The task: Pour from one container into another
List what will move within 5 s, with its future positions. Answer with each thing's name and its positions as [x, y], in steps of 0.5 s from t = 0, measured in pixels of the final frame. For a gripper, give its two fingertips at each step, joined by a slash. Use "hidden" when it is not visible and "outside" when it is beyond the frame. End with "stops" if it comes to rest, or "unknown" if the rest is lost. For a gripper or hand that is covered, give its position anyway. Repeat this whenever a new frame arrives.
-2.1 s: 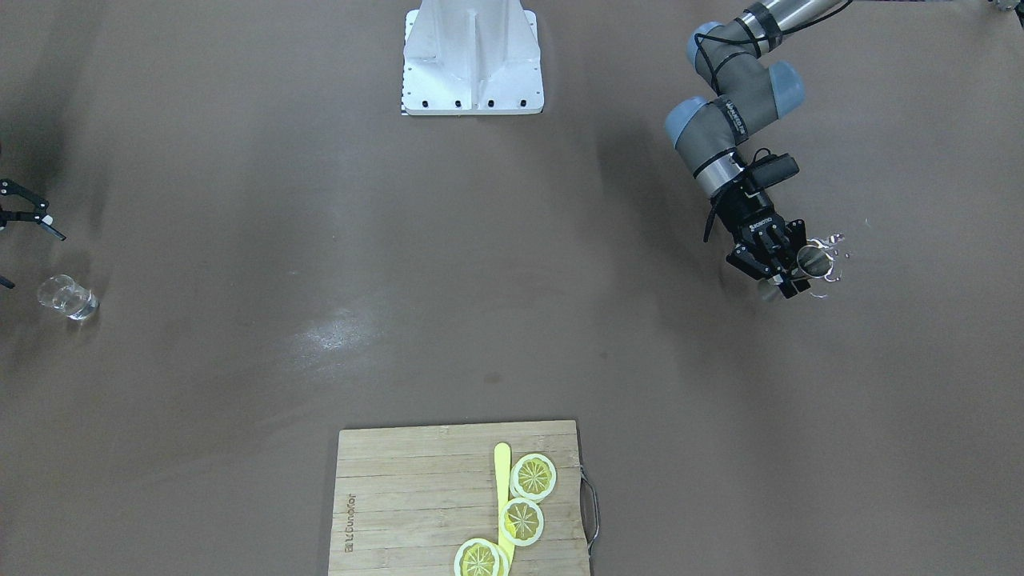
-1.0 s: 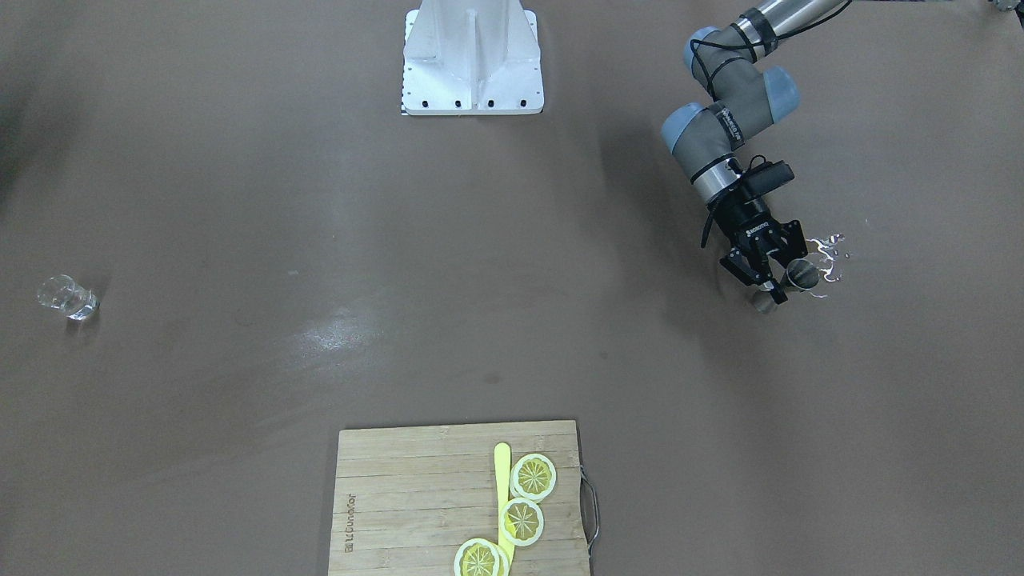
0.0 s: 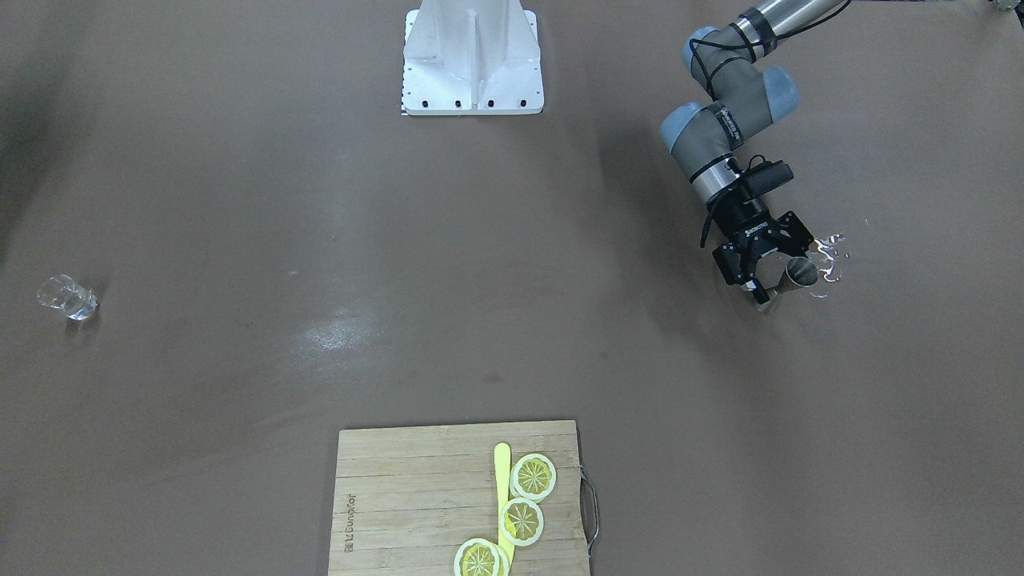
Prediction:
robot's left gripper: [815, 278]/[771, 301] [828, 268]/[783, 291] [850, 247]/[802, 270] [850, 230]/[799, 254] [849, 219]/[790, 244] [801, 231]/[737, 250] [737, 240]/[670, 237] [795, 251]/[725, 232] [959, 242]/[880, 221] outside/[983, 190] outside

